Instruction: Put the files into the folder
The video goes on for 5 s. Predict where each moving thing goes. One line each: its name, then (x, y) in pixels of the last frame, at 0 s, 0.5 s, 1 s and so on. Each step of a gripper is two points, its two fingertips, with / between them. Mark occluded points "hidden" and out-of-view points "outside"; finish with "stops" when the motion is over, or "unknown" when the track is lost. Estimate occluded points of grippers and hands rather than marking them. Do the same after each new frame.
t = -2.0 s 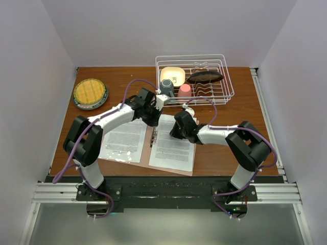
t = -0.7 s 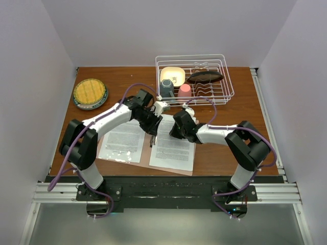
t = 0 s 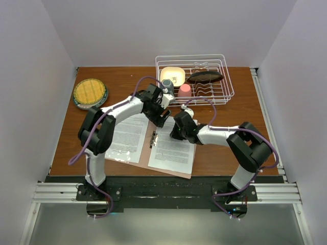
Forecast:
robot's right gripper: (171, 135)/(171, 135) (171, 135)/(171, 135) (171, 137)/(171, 137) (166, 129)/(166, 129) (174, 134)/(175, 133) (193, 145)/(194, 145) (191, 147)/(194, 148) (191, 148)/(194, 148) (194, 151)/(197, 151) (193, 152)/(194, 152) (191, 151)/(194, 152)

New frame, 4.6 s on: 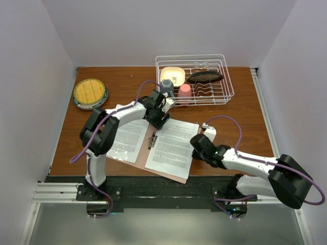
stack of printed white sheets: (173, 149) (172, 150) (171, 150) (171, 150) (171, 150) (169, 152) (168, 154) (169, 156) (170, 157) (169, 155) (169, 150)
robot's left gripper: (153, 122)/(161, 129) (153, 122)/(161, 129) (145, 115)/(154, 121) (141, 120)/(150, 126) (142, 120)/(150, 125) (143, 120)/(151, 124) (144, 120)/(152, 124) (145, 122)/(154, 127) (153, 121)/(162, 130) (154, 125)/(164, 134) (151, 119)/(164, 126)
robot's right gripper: (193, 152)/(194, 152) (190, 147)/(193, 148) (184, 137)/(187, 137) (181, 134)/(184, 134) (184, 139)/(186, 140) (182, 143)/(184, 143) (184, 143)/(187, 144) (193, 147)/(197, 148) (201, 150)/(205, 151) (197, 143)/(201, 145) (195, 134)/(197, 135)

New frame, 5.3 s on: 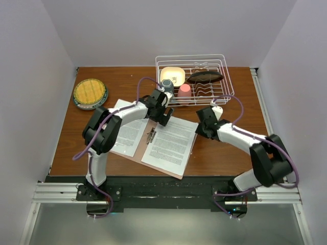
robot's right gripper: (199, 130)/(202, 132) (170, 128)/(170, 128) (153, 128)/(153, 128) (149, 129)/(150, 129) (150, 129)/(150, 129) (147, 131)/(147, 131) (145, 134)/(145, 134) (146, 136)/(146, 136) (146, 137)/(146, 137) stops

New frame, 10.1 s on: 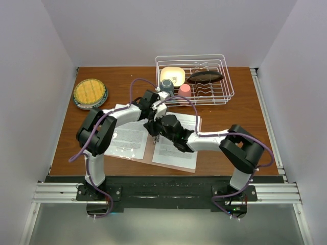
pink folder: (151, 137) (148, 139) (147, 140) (147, 140) (149, 142) (152, 145) (154, 138) (159, 135) (173, 128) (166, 128) (164, 132)
stack of printed white sheets: (177, 140) (175, 139) (175, 139) (175, 139) (176, 140) (177, 141) (179, 135) (182, 136) (182, 135) hidden hidden
robot's left gripper: (154, 118)/(163, 122) (136, 112)/(149, 118) (103, 114)/(116, 118) (117, 108)/(126, 113) (125, 110)/(134, 116) (124, 118)/(132, 124) (124, 118)/(130, 123) (104, 83)/(118, 90) (89, 79)/(107, 85) (125, 109)/(136, 118) (131, 125)/(141, 134)
robot's right gripper: (144, 125)/(146, 124) (152, 134)/(159, 129) (149, 144)/(159, 137) (134, 169)/(143, 153) (129, 175)/(137, 158) (128, 174)/(135, 158) (135, 169)/(136, 168) (140, 156)/(140, 156) (162, 144)/(162, 144) (168, 154)/(168, 155) (165, 158)/(165, 158)

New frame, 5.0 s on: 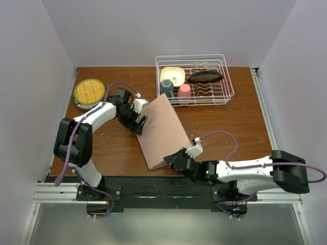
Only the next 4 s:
pink folder: (164, 132) (165, 135) (167, 138) (168, 141) (168, 141) (168, 140) stops
robot's left gripper: (131, 125)/(141, 134) (133, 127)/(144, 136) (129, 128)/(140, 138) (135, 123)/(146, 132) (141, 119)/(151, 127) (147, 117)/(157, 125) (136, 112)/(148, 122) (114, 106)/(130, 118) (118, 118)/(132, 130)
robot's right gripper: (165, 158)/(165, 158) (158, 161)/(168, 164) (169, 126)/(183, 128) (178, 133)/(192, 134) (179, 139)/(193, 142) (179, 137)/(191, 142) (180, 139)/(194, 142) (182, 125)/(200, 124) (184, 131)/(201, 125)

